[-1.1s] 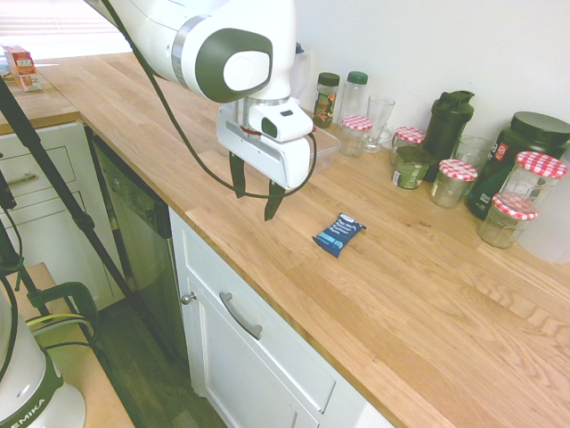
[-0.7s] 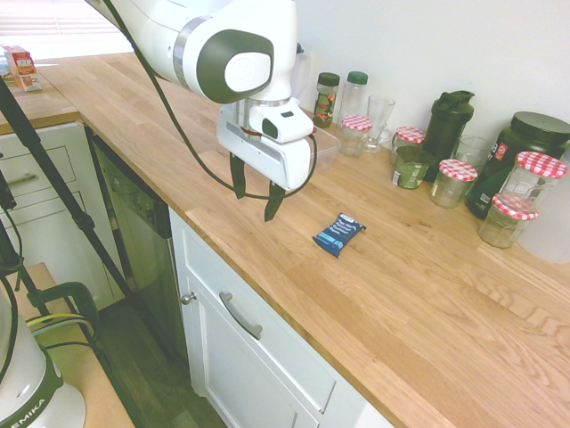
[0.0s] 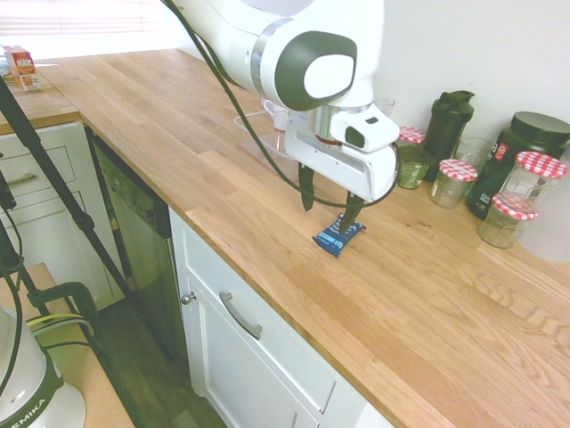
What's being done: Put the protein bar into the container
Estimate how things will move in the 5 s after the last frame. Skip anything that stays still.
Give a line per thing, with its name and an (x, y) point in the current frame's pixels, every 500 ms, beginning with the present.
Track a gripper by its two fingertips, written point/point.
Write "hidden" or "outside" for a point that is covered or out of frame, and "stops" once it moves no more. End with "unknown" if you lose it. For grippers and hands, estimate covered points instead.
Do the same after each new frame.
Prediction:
blue protein bar: (339, 235) (339, 235) (339, 235) (339, 235) (339, 235) (340, 235) (340, 216) (301, 138) (263, 98) (266, 110) (269, 123)
gripper: (346, 231)/(314, 209) (363, 231)/(329, 213) (363, 236)/(330, 218) (362, 238)/(329, 221) (363, 238)/(330, 221) (355, 235)/(337, 225) (357, 214)/(343, 208) (302, 122)/(289, 118) (277, 91)/(266, 89) (279, 103)/(269, 102) (281, 121)/(271, 119)

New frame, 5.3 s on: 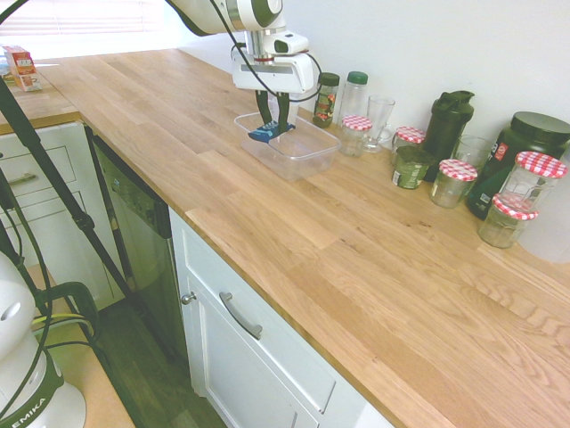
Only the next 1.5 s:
blue protein bar: (271, 131) (271, 137) (271, 143) (271, 148)
gripper: (282, 129)/(273, 127) (282, 131)/(272, 130) (287, 122)/(275, 120) (298, 110)/(272, 105)

